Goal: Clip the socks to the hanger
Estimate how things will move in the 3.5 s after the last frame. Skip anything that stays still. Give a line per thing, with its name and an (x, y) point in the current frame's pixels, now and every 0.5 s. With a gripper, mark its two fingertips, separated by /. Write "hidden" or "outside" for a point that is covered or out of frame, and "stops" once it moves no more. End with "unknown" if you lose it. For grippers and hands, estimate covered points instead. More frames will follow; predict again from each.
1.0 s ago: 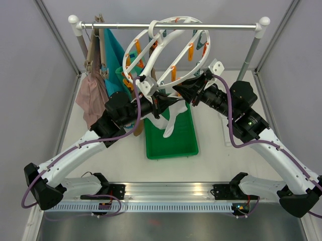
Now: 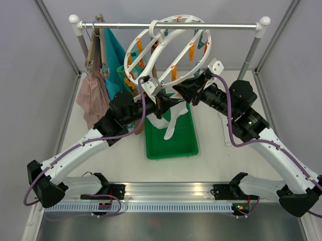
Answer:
white sock with black stripes: (176, 116) (176, 115) (176, 114) (176, 113) (176, 113) (177, 110) (178, 109) (179, 108)
robot's left gripper: (177, 99)/(177, 99) (178, 97)/(178, 97) (178, 97)/(178, 97) (177, 96)/(177, 96) (177, 96)/(177, 96) (177, 95)/(177, 95) (173, 94)/(178, 101) (153, 104)/(164, 121)
robot's right gripper: (174, 85)/(177, 82) (174, 86)/(177, 82) (174, 85)/(177, 82) (174, 86)/(177, 82) (174, 86)/(177, 82) (170, 92)/(180, 80) (190, 93)/(207, 83) (197, 108)/(216, 106)

